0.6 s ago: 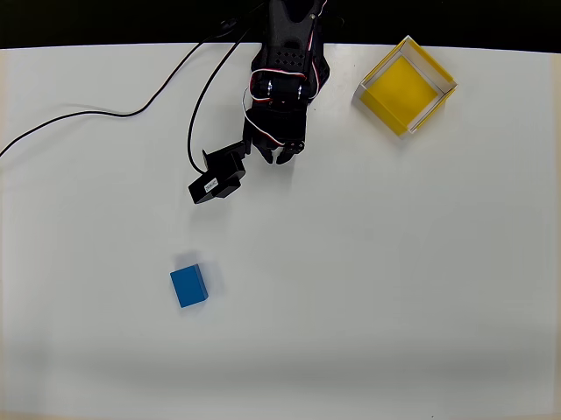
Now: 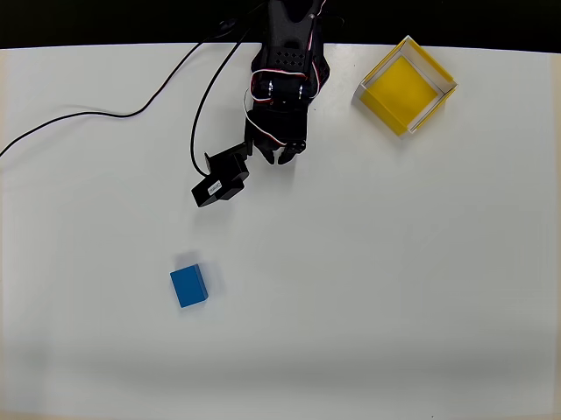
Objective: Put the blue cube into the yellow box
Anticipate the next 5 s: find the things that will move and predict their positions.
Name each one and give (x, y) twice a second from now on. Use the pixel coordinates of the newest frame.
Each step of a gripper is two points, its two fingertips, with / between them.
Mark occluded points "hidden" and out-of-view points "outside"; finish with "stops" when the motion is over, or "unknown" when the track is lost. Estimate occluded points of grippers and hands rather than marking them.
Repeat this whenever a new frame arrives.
blue cube: (189, 285) (189, 285) (189, 285) (189, 285) (189, 285) (189, 285) (189, 285) (189, 286) (214, 283) (281, 276) (348, 268)
gripper: (273, 162)/(273, 162) (229, 204)/(260, 218) (163, 241)/(200, 270) (135, 269)/(184, 296) (137, 288)/(190, 304) (163, 292)/(215, 304) (173, 283)/(221, 293) (173, 284)/(206, 291) (175, 286)/(197, 290) (192, 308)/(216, 312) (316, 309)/(344, 307)

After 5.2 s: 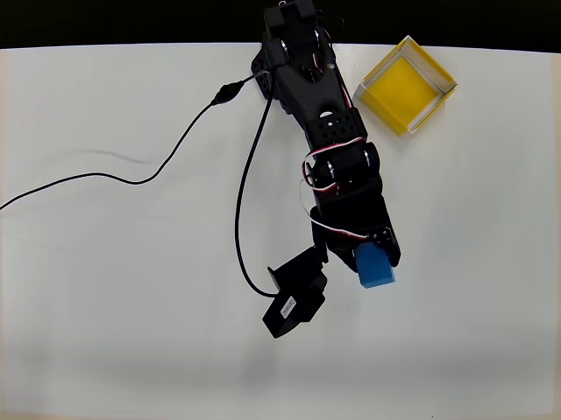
blue cube: (374, 265) (418, 181) (438, 113) (422, 93) (420, 90) hidden hidden (411, 81) stops
gripper: (361, 271)/(388, 267) (427, 173)/(452, 164) (426, 115)/(447, 101) (404, 96)/(424, 82) (404, 95)/(424, 81) (402, 95)/(429, 76) (423, 126)/(439, 114) (355, 196)/(355, 196) (254, 191)/(254, 191) (226, 168)/(226, 168) (252, 174)/(252, 174)

